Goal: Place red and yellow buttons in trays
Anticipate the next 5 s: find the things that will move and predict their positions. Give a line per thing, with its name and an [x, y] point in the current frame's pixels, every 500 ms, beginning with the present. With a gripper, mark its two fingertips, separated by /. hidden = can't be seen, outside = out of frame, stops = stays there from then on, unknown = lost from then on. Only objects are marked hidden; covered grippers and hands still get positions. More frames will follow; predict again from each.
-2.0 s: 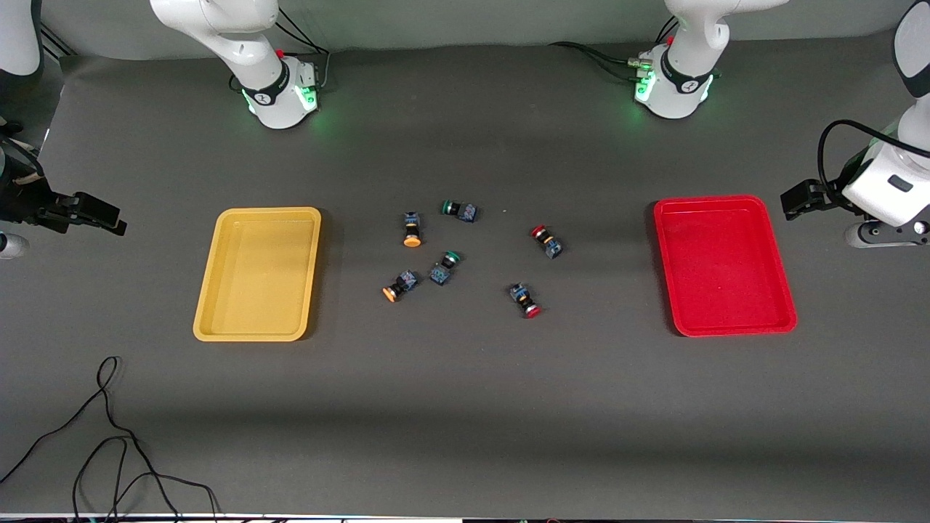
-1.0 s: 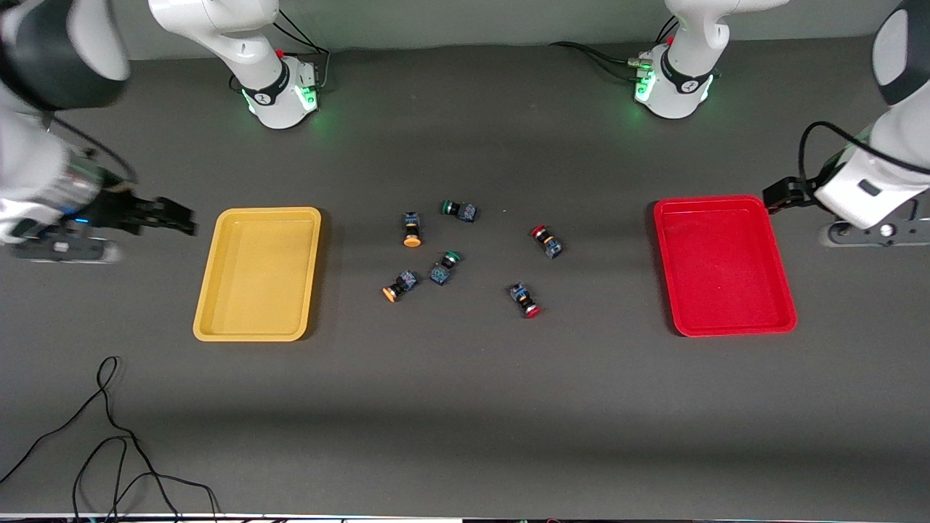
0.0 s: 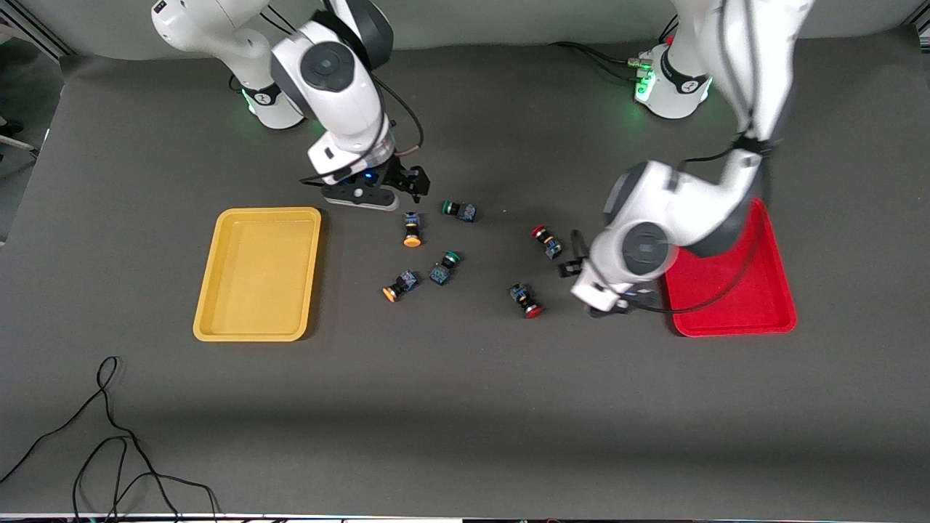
yellow push button: [411, 230] [411, 230] [411, 230] [411, 230] hidden hidden [213, 275] [223, 278] [234, 281] stops
red push button: [546, 241] [546, 241] [546, 241] [544, 238] [613, 217] [664, 227] [709, 243] stops
robot's left gripper: [574, 269]/[615, 259] [544, 262]/[577, 245] [532, 254]/[561, 238] [542, 250]/[553, 244] [602, 229]/[616, 223] [710, 238]/[725, 235] [703, 243]/[723, 240] [669, 245]/[710, 235] [542, 281]/[576, 258] [509, 314]/[536, 290] [519, 308]/[529, 299]
robot's right gripper: [373, 194]/[416, 200] [385, 224]/[422, 228] [393, 237]/[427, 240] [405, 242]/[419, 244] [383, 224]/[399, 226] [276, 266]/[293, 265] [209, 289]/[224, 286] [227, 288]/[240, 286] [219, 299]/[249, 294] [191, 300]/[232, 296] [297, 283]/[336, 298]

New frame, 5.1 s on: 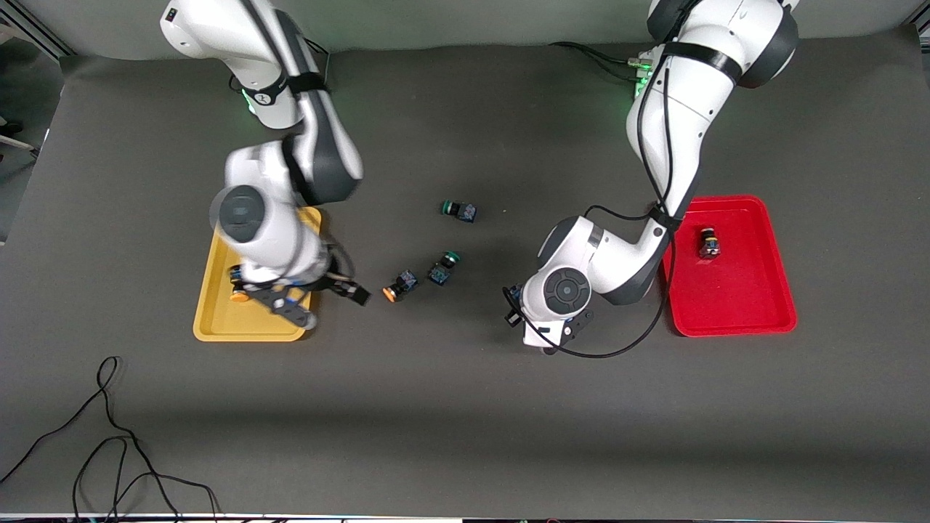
yellow push button: [400, 286] [400, 286] [401, 288] [410, 293] [398, 287] [330, 274] [239, 281] [246, 284] [271, 285] stops
red push button: [525, 301] [575, 295] [707, 293] [744, 282] stops
robot's left gripper: [519, 308]/[529, 300] [582, 300]/[594, 293] [708, 300]/[722, 296] [741, 286]/[755, 285] [731, 279]/[768, 276] [758, 259]/[811, 255] [764, 224]/[821, 218] [769, 221]/[831, 217] [776, 218]/[837, 212] [768, 215]/[828, 210] [769, 214]/[829, 209]
robot's right gripper: [325, 279]/[360, 300] [382, 275]/[409, 304] [395, 279]/[419, 305] [401, 286]/[415, 301] [401, 284]/[412, 296] [327, 264]/[344, 274] [207, 292]/[228, 292] [246, 285]/[262, 284] [251, 290]/[277, 287] [224, 296]/[263, 294] [182, 282]/[229, 282]

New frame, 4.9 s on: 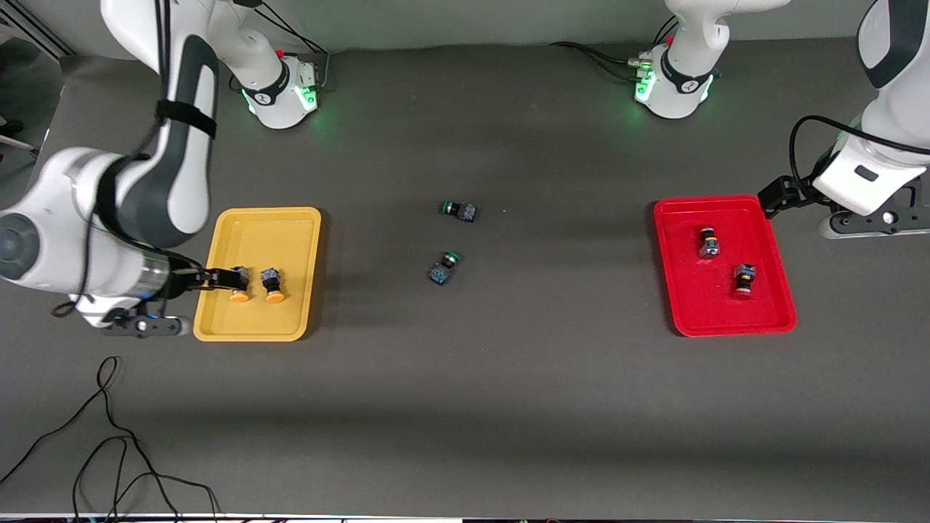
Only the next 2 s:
robot's right gripper: [191, 285]/[236, 284] [166, 273]/[214, 276] [114, 256]/[162, 258] [75, 232]/[124, 235] [76, 230]/[125, 234]

